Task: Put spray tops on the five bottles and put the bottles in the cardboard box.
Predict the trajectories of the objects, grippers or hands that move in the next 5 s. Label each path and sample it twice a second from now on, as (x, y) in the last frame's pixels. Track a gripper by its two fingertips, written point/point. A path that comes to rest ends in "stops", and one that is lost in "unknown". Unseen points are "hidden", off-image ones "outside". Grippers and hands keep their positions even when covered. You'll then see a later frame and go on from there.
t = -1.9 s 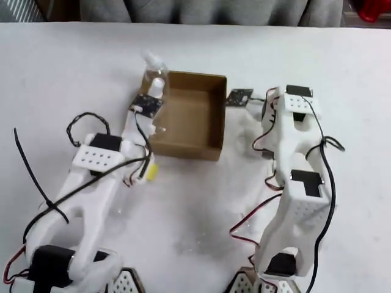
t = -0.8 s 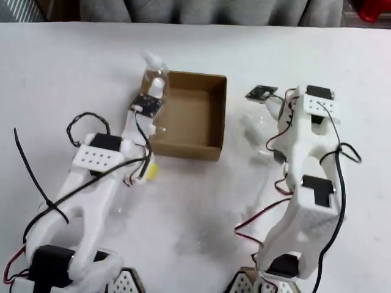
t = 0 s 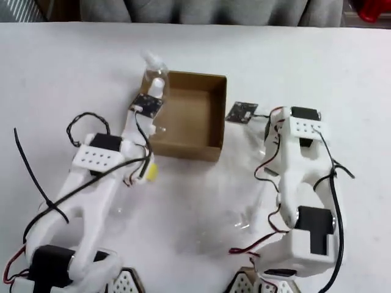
clear plastic bottle: (125, 202) (125, 202) (125, 202) (125, 202) (125, 202) (125, 199) (124, 196) (119, 189) (109, 171) (105, 156) (106, 146)
white spray top: hidden hidden hidden hidden hidden hidden hidden hidden (178, 118) (165, 98) (173, 85)
left gripper: (121, 179)/(147, 185) (121, 179)/(147, 185) (121, 179)/(147, 185) (121, 179)/(147, 185) (121, 179)/(147, 185) (120, 177)/(147, 182) (120, 174)/(147, 180) (116, 166)/(147, 171) (101, 150)/(136, 152) (93, 139)/(130, 140) (93, 130)/(130, 133)
right gripper: (273, 171)/(283, 159) (274, 171)/(284, 160) (275, 170)/(283, 161) (275, 170)/(283, 161) (275, 169)/(282, 162) (268, 168)/(276, 160) (261, 166)/(270, 158) (241, 158)/(252, 149) (183, 133)/(198, 124) (152, 102)/(174, 89) (155, 86)/(187, 72)

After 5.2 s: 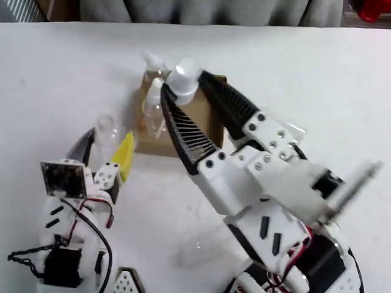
clear plastic bottle: (107, 144) (139, 145) (140, 145) (142, 146) (142, 146) (142, 147) stops
white spray top: (183, 83) (159, 62) (159, 60) (159, 59) (156, 60) (149, 71) (146, 85) (141, 97) (144, 108) (145, 115) (144, 122)
left gripper: (95, 127)/(131, 131) (130, 131)/(164, 145) (131, 131)/(165, 145) (133, 130)/(165, 144) (134, 129)/(166, 143) (134, 130)/(165, 144) (132, 130)/(164, 144) (131, 130)/(162, 144) stops
right gripper: (164, 84)/(200, 71) (141, 65)/(175, 52) (143, 63)/(173, 51) (144, 60)/(171, 50) (141, 61)/(167, 52) (134, 73)/(158, 63) (133, 87)/(154, 78) (128, 99)/(149, 92) (131, 111)/(152, 105) (133, 118)/(153, 111) (135, 129)/(160, 114)

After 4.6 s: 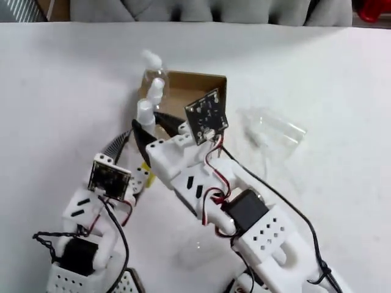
clear plastic bottle: (140, 148) (139, 146) (139, 145) (139, 145) (139, 145) (140, 145) (140, 145) (140, 145) (140, 145) (138, 144) (133, 140)
white spray top: (145, 116) (144, 124) (144, 125) (144, 125) (145, 124) (146, 123) (146, 122) (146, 123) (144, 123) (138, 123) (129, 120)
left gripper: (132, 129)/(162, 143) (128, 129)/(161, 141) (128, 129)/(161, 141) (128, 129)/(161, 142) (128, 130)/(160, 142) (128, 130)/(160, 142) (128, 130)/(160, 142) (128, 130)/(161, 141) (128, 130)/(161, 141) (126, 129)/(160, 140) (120, 127)/(154, 136)
right gripper: (133, 120)/(153, 112) (136, 132)/(161, 114) (140, 139)/(157, 127) (144, 146)/(150, 143) (151, 135)/(157, 132) (158, 125)/(164, 121) (161, 118)/(167, 115) (161, 113)/(167, 110) (171, 118)/(176, 115) (186, 134)/(192, 132) (177, 168)/(184, 164)

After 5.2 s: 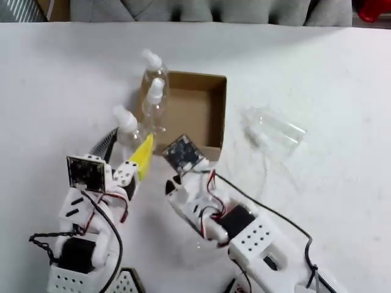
clear plastic bottle: (131, 138) (132, 127) (150, 142) (147, 136) (142, 128) (140, 123) (142, 121) stops
white spray top: (125, 119) (125, 106) (137, 128) (127, 132) (129, 115) (132, 104) (134, 102) (135, 101) stops
left gripper: (118, 127)/(152, 133) (117, 118)/(152, 120) (131, 136)/(170, 142) (121, 135)/(162, 137) (122, 119)/(159, 122) (124, 109)/(158, 112) (126, 107)/(160, 111) stops
right gripper: (169, 181)/(175, 176) (148, 185)/(153, 181) (142, 181)/(147, 175) (152, 172)/(158, 168) (158, 171)/(163, 167) (162, 170)/(166, 167) stops

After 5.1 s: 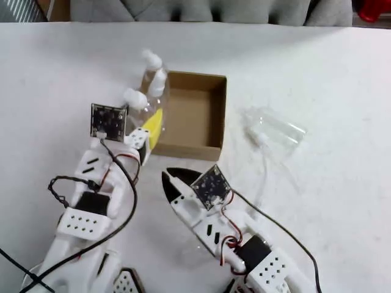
white spray top: (136, 99) (136, 96) (137, 93) (139, 93) (139, 93) (143, 96) (143, 96) (144, 104) stops
left gripper: (127, 104)/(161, 109) (127, 102)/(162, 105) (129, 100)/(163, 104) (131, 100)/(164, 105) (131, 100)/(164, 105) (133, 104)/(165, 109) (133, 104)/(166, 109) (134, 110)/(165, 115) (134, 111)/(165, 118) (131, 111)/(164, 118) (128, 111)/(167, 119)

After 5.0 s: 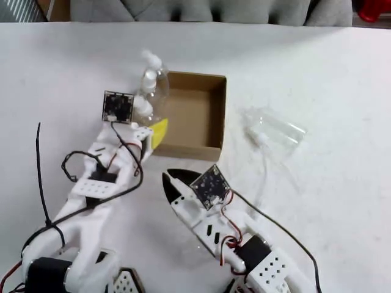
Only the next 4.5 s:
left gripper: (128, 111)/(167, 119) (125, 112)/(170, 123) (121, 115)/(168, 126) (117, 125)/(167, 139) (112, 148)/(158, 166) (115, 169)/(157, 183) (118, 173)/(130, 178) (118, 173)/(125, 177) stops
right gripper: (163, 173)/(167, 170) (163, 173)/(167, 170) (163, 173)/(167, 170) (166, 171)/(170, 168) (169, 168)/(173, 165) (180, 160)/(185, 158) (236, 138)/(242, 137) (257, 166)/(262, 163) (267, 185)/(273, 181) (272, 186)/(277, 183)

